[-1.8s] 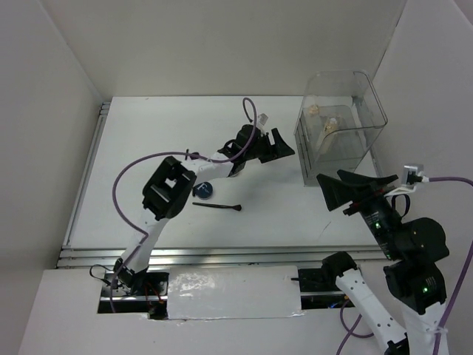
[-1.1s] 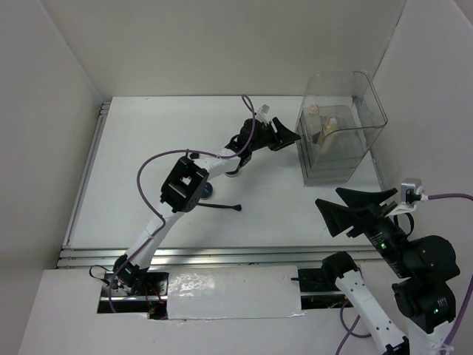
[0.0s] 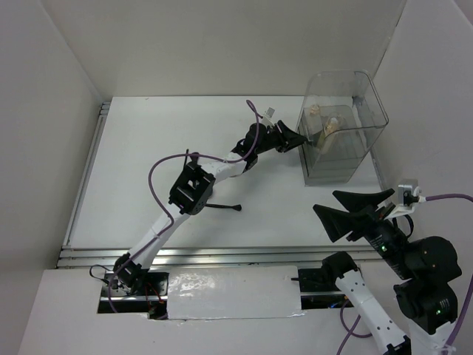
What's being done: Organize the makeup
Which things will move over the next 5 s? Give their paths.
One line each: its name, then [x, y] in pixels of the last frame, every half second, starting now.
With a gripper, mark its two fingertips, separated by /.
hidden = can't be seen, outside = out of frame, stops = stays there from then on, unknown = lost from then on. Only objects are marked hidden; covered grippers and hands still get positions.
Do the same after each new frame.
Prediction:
clear acrylic drawer: [330, 146] [330, 146] [331, 146] [329, 146] [320, 146] [311, 146] stops
robot's left gripper: [303, 142]/[307, 137] [305, 141]/[308, 137] [306, 141]/[307, 140] [303, 140]/[303, 140] [291, 139]/[291, 139] [282, 140]/[282, 140] [272, 145]/[281, 134] [236, 127]/[257, 118] [209, 161]/[232, 161] [218, 165]/[241, 167] [224, 169]/[241, 171]

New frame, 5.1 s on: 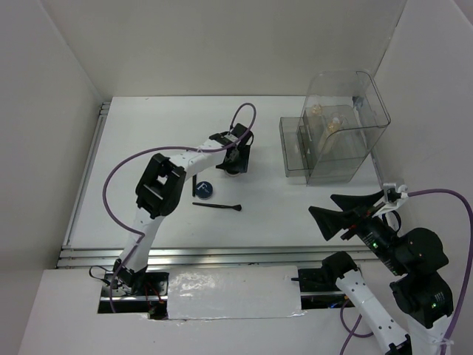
small jar with black lid: [232, 168] hidden [292, 133] [297, 133] [299, 144] [296, 144] [295, 145] [295, 145] [295, 145] [295, 145] hidden
round navy blue compact: [204, 190] [204, 190] [204, 190] [204, 190] [204, 190] [204, 190] [204, 190] [207, 191] [220, 188] [251, 174] hidden
robot's left gripper: [225, 169]/[242, 171] [267, 131]/[283, 135] [284, 131]/[298, 135] [287, 122]/[305, 128] [271, 133]/[292, 137] [193, 159]/[217, 152] [189, 182]/[212, 177] [198, 192]/[219, 189] [206, 191]/[225, 189] [276, 144]/[296, 148] [289, 149]/[306, 155]

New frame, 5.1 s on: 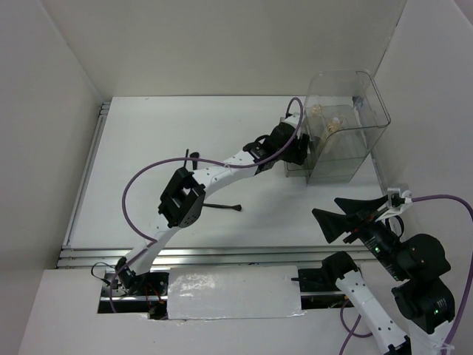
clear acrylic drawer: [309, 146] [309, 146] [309, 146] [317, 147] [330, 146] stops
clear acrylic drawer: [329, 155] [329, 155] [329, 155] [329, 155] [329, 155] [329, 155] [329, 155] [329, 155] [329, 155] [328, 155] [317, 154]
small jar with black lid: hidden hidden [295, 145] [302, 145] [316, 145] stops
robot's left gripper: [289, 148]/[306, 154] [285, 146]/[308, 153] [262, 143]/[265, 142] [287, 150]/[294, 150] [294, 147]/[306, 146] [287, 153]/[303, 150] [292, 150]/[305, 146] [298, 152]/[305, 149] [301, 152]/[305, 149] [303, 149]/[304, 149] [298, 150]/[299, 149]

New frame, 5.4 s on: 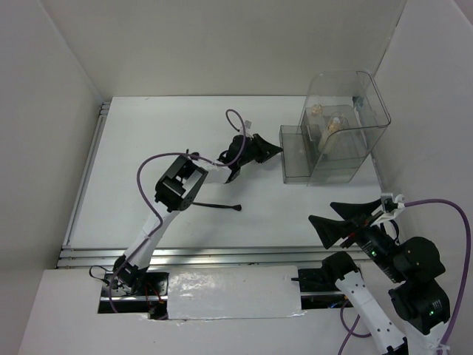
large black powder brush: [194, 173] [194, 173] [194, 173] [194, 173] [197, 172] [228, 153] [289, 137] [290, 151] [290, 156] stops
robot's left gripper: [280, 148]/[281, 147] [264, 153]/[276, 143] [214, 140]/[237, 131] [182, 173]/[202, 170] [192, 180]/[198, 179] [227, 157]/[231, 157] [288, 144]/[291, 143] [284, 150]/[304, 143] [191, 135]/[213, 127] [173, 173]/[188, 169] [184, 169]/[184, 169]
robot's right gripper: [311, 216]/[331, 203] [310, 216]/[330, 203] [305, 214]/[325, 202] [303, 216]/[321, 204] [303, 216]/[321, 204] [303, 215]/[321, 203] [307, 214]/[325, 203] [310, 215]/[328, 203] [309, 217]/[327, 204] [306, 218]/[324, 205] [305, 217]/[323, 204]

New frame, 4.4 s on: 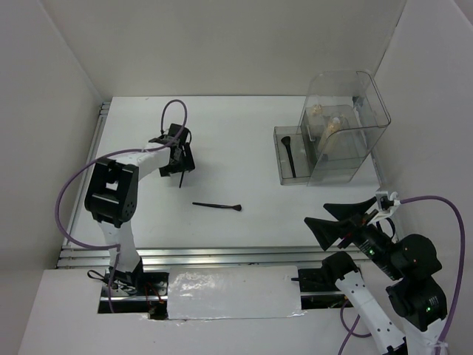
thin black makeup brush: [184, 169] [182, 166] [220, 166] [265, 162] [283, 160] stops
slim black blush brush: [218, 206] [218, 206] [218, 206] [218, 206] [218, 206] [218, 206] [218, 206] [224, 198] [257, 174] [275, 163] [289, 157]
robot's left gripper: [168, 175]/[188, 170] [181, 171]/[183, 170] [222, 167]/[222, 167] [291, 144]/[291, 144] [276, 149]/[296, 142] [201, 187]/[220, 169] [211, 207]/[227, 190] [229, 203]/[229, 203] [253, 185]/[253, 185] [300, 146]/[300, 146] [283, 157]/[297, 152]

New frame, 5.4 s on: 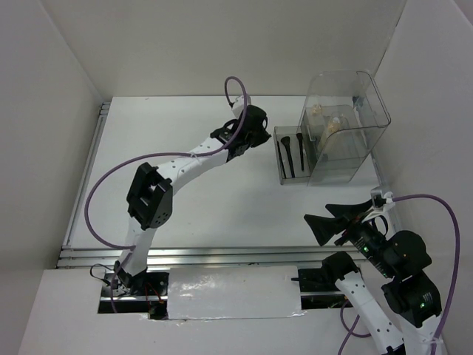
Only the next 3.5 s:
clear acrylic drawer: [302, 155] [305, 155] [313, 155] [324, 155] [330, 155] stops
large black powder brush: [289, 156] [292, 157] [298, 157] [309, 155] hidden hidden hidden hidden
thin black makeup brush: [282, 160] [285, 161] [292, 161] [303, 160] hidden hidden hidden hidden
robot's left gripper: [265, 134]/[266, 134] [268, 158]/[268, 158] [283, 156]/[287, 154] [288, 149]/[297, 146] [293, 152]/[304, 147] [263, 156]/[281, 149] [149, 157]/[176, 145] [86, 212]/[113, 202]
robot's right gripper: [306, 215]/[327, 205] [305, 215]/[325, 205] [305, 215]/[325, 205] [304, 215]/[325, 205] [304, 218]/[323, 206] [303, 216]/[323, 205] [341, 203]/[367, 198] [375, 214]/[402, 212]

